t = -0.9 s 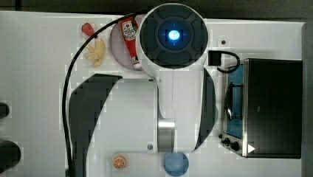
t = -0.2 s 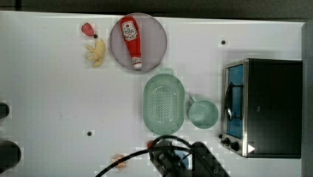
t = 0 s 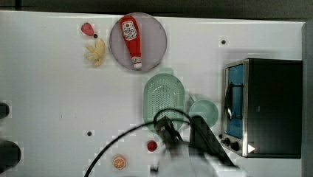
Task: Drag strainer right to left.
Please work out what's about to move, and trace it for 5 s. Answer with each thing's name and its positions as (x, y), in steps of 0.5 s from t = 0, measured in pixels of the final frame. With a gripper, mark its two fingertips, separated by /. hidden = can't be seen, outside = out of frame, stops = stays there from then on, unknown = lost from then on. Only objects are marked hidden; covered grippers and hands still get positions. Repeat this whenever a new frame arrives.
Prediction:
green oval strainer: (164, 104) (164, 104) (164, 104) (163, 105) (161, 105) (157, 106) (141, 106) (122, 107) (101, 104) (88, 103) (76, 102)
gripper: (186, 157)/(167, 126) (169, 142)/(162, 119) (161, 116)/(156, 94) (153, 119)/(152, 100) (153, 115)/(152, 95) (144, 116)/(144, 97) (121, 116)/(121, 96) (110, 117)/(109, 97) (96, 113)/(96, 94) (82, 112)/(83, 92) (64, 112)/(66, 93)

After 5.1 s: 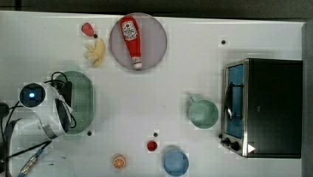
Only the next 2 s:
green oval strainer: (73, 102) (67, 102) hidden hidden hidden
gripper: (60, 112)/(62, 92) (56, 113)/(56, 93) (62, 120)/(61, 100) (71, 87)/(59, 61) (183, 69)/(167, 37)

